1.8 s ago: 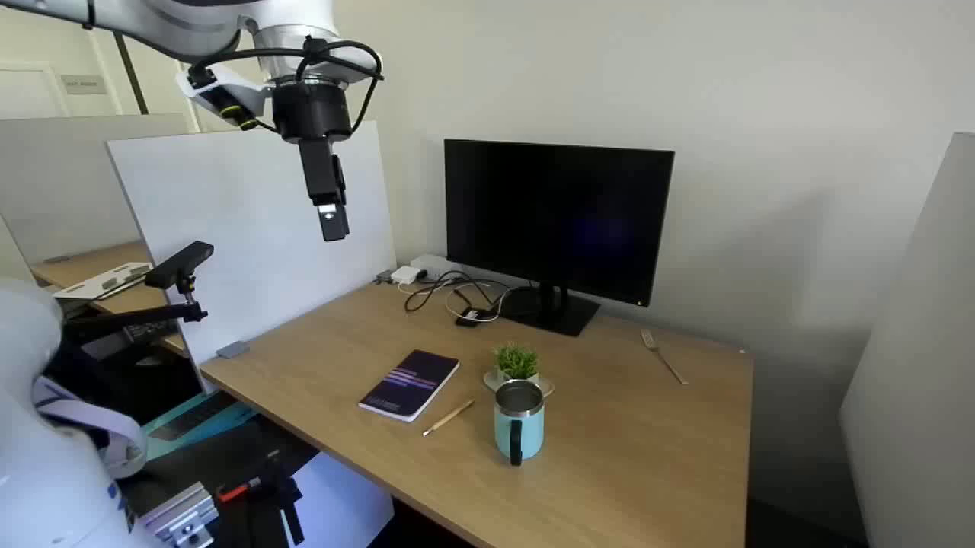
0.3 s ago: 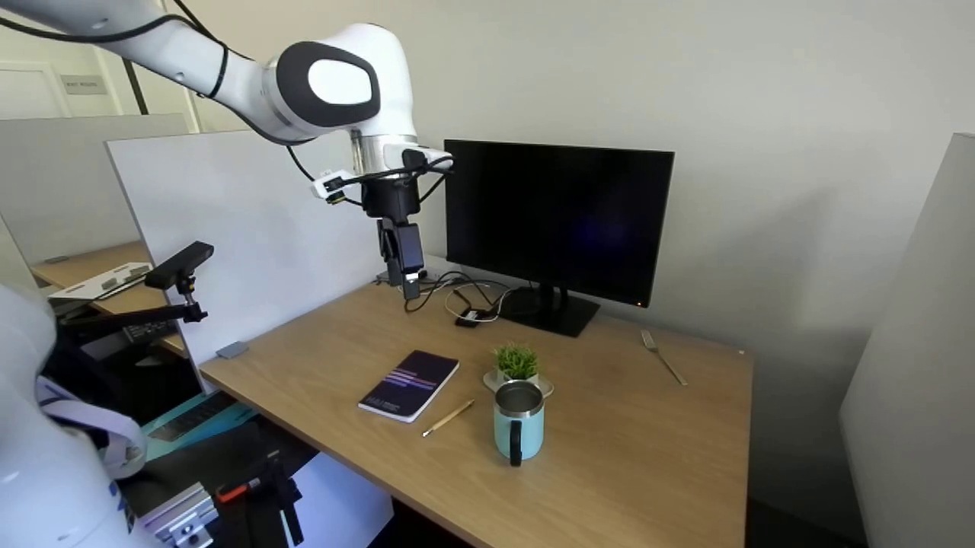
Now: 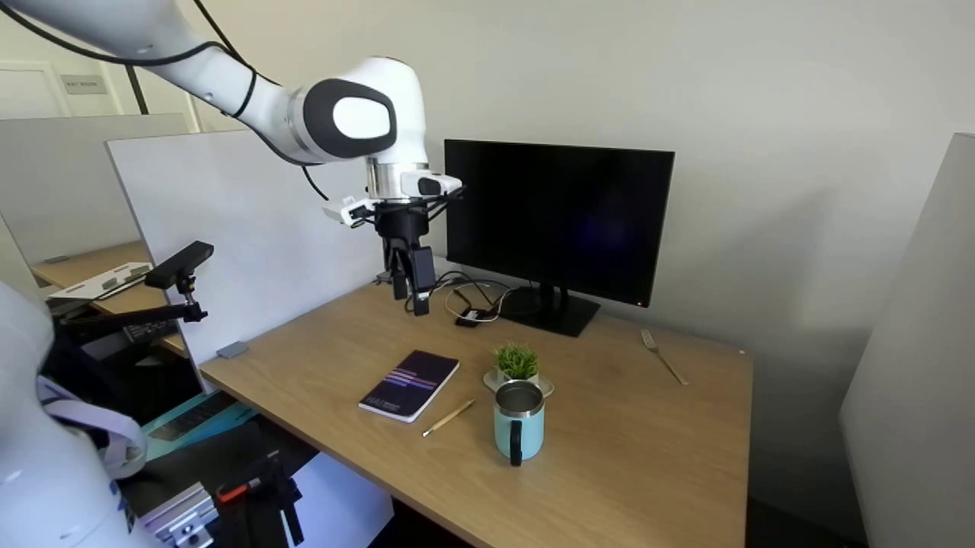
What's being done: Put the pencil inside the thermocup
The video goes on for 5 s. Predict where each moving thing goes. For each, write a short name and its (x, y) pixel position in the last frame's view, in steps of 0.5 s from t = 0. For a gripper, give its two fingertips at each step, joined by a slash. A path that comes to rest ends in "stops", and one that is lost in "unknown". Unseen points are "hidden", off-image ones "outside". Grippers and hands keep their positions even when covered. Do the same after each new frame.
gripper: (423, 312)/(403, 299) (442, 372)/(418, 352) (443, 389)/(418, 369) (443, 389)/(419, 369) (443, 389)/(419, 369) (443, 389)/(419, 369) (444, 390)/(419, 370) (447, 400)/(423, 380) (448, 407)/(423, 387) (453, 415)/(427, 396) (459, 419)/(434, 401)

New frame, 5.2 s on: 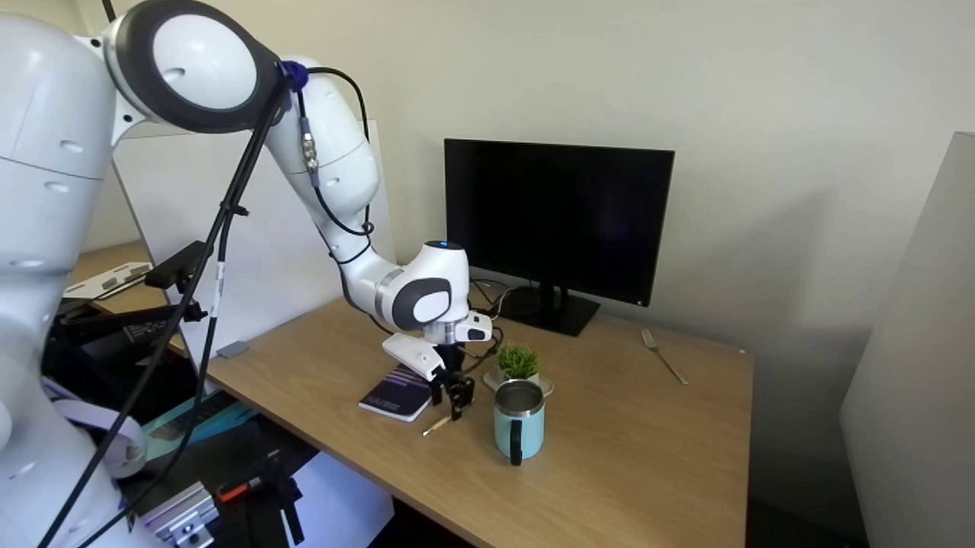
wooden pencil: (448, 417) (445, 414) (447, 413) (450, 415) (456, 417) (456, 416) (453, 412) (451, 405) (457, 386) (462, 372) (467, 365)
gripper: (457, 417)/(437, 404) (448, 413)/(444, 410) (448, 409)/(448, 409) (453, 412)/(441, 405) (459, 415)/(433, 400) (461, 417)/(433, 401) (457, 411)/(444, 404) (453, 407)/(450, 405) (462, 389)/(460, 387) (465, 375)/(463, 372) (470, 366)/(469, 363)

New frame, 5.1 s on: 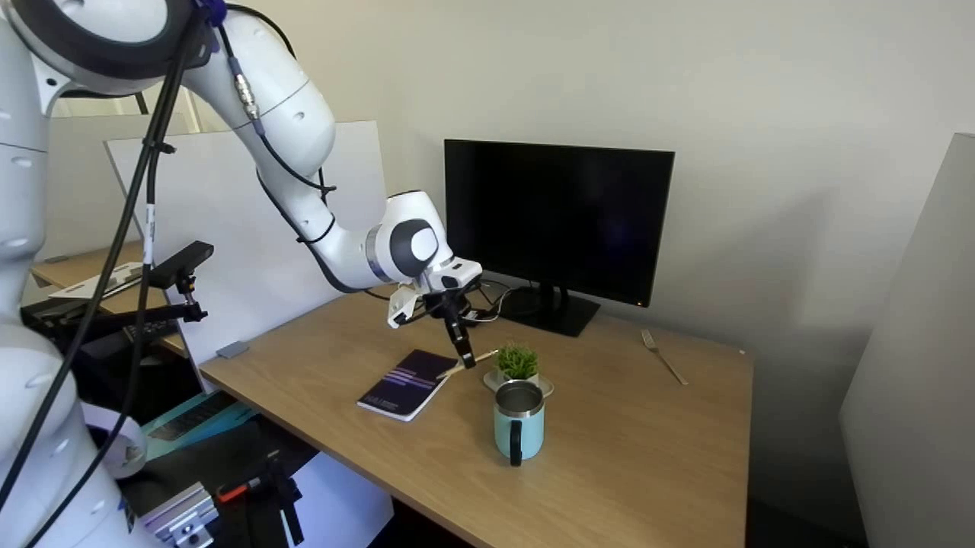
wooden pencil: (468, 364) (474, 359) (480, 355) (493, 351) (504, 350) (513, 356) (527, 361) (533, 359) (533, 359) (536, 364) (532, 369)
gripper: (471, 365)/(470, 362) (477, 361)/(476, 358) (482, 355)/(482, 353) (494, 351)/(494, 348) (504, 352)/(504, 349) (510, 359)/(510, 357) (528, 365)/(528, 362) (534, 359)/(534, 356) (533, 358)/(533, 356) (536, 363)/(537, 361) (533, 373)/(533, 371)

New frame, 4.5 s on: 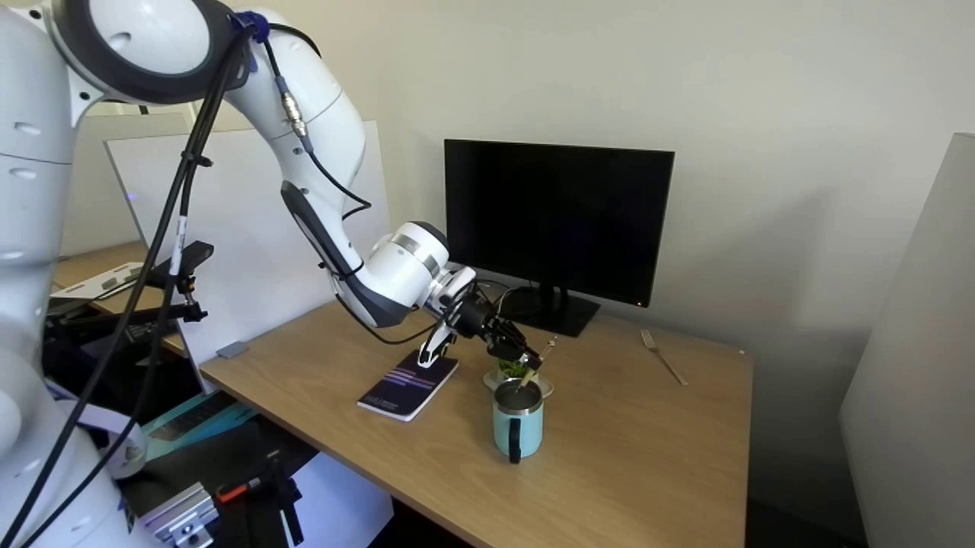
wooden pencil: (536, 364) (532, 369) (527, 374) (524, 385) stops
gripper: (536, 364)/(537, 362) (532, 373)/(533, 371) (525, 377)/(527, 371) (518, 378)/(522, 361) (506, 372)/(501, 353) (473, 393)/(461, 372) (421, 410)/(404, 388) (418, 388)/(392, 369) (424, 350)/(393, 331) (418, 340)/(384, 325) (416, 341)/(382, 326)

